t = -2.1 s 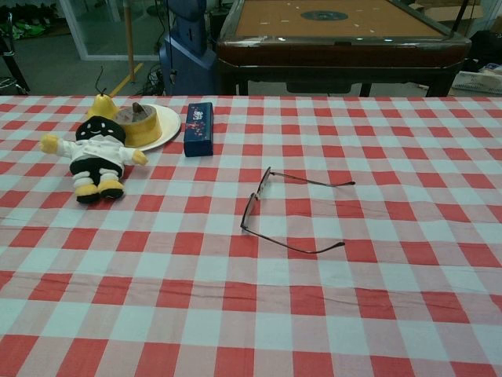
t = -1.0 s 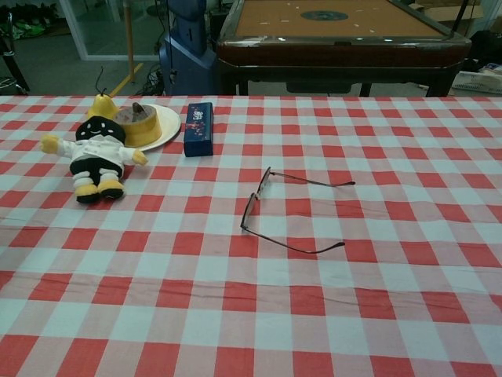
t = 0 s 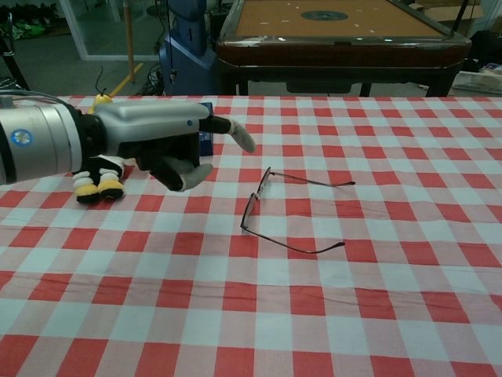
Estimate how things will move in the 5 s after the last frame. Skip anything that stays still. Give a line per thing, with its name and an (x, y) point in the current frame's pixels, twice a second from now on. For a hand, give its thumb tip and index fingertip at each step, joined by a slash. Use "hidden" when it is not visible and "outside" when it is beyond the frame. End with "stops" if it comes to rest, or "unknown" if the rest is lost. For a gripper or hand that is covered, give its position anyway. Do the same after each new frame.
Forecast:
thin-framed eyeglasses: (282, 209) (282, 209) (281, 206) (269, 189) (236, 177) (236, 177) (236, 177) (238, 177) (242, 177) (241, 179) (231, 179)
five-fingered robot hand: (211, 167)/(253, 150) (245, 181)/(279, 166) (248, 187)/(274, 172) (226, 185)/(249, 172) (176, 178)/(201, 164) (169, 145)/(195, 127) (190, 136)/(210, 128) (228, 127)/(247, 122) (252, 130)/(268, 127) (257, 139)/(273, 141) (236, 148)/(255, 157)

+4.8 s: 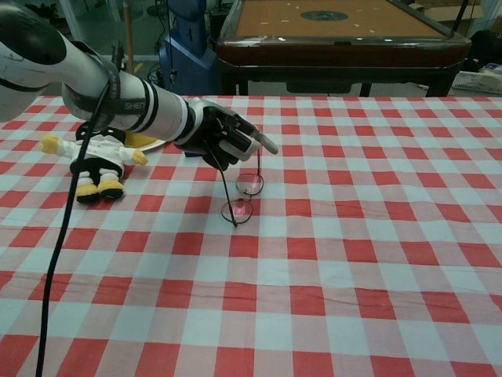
thin-framed eyeglasses: (240, 182) (217, 174) (203, 203) (202, 202) (201, 202) (201, 202) (201, 203) (202, 207) stops
five-fingered robot hand: (259, 143)/(276, 152) (201, 156)/(223, 164) (198, 161)/(224, 171) (191, 153)/(218, 159) (183, 131)/(210, 126) (184, 101)/(202, 146) (211, 129)/(224, 159) (208, 169)/(218, 188) (209, 173)/(220, 188) (158, 122)/(189, 133) (112, 97)/(171, 109)

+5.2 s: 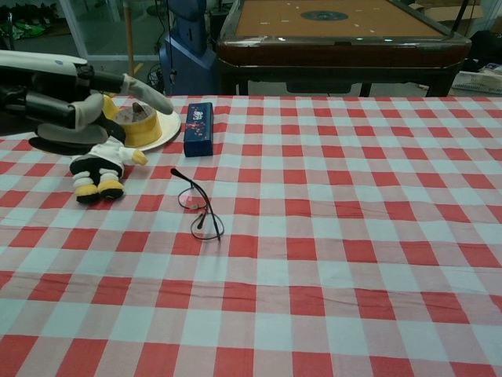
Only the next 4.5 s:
thin-framed eyeglasses: (201, 209) (201, 209) (201, 209) (201, 210) (201, 210) (195, 212) stops
five-fingered robot hand: (100, 97)/(170, 112) (102, 138)/(182, 131) (135, 181)/(216, 164) (151, 196)/(223, 179) (152, 200)/(214, 183) (158, 202)/(211, 188) (154, 198)/(202, 186) (147, 207)/(191, 196) (147, 213)/(191, 201) (88, 147)/(137, 128)

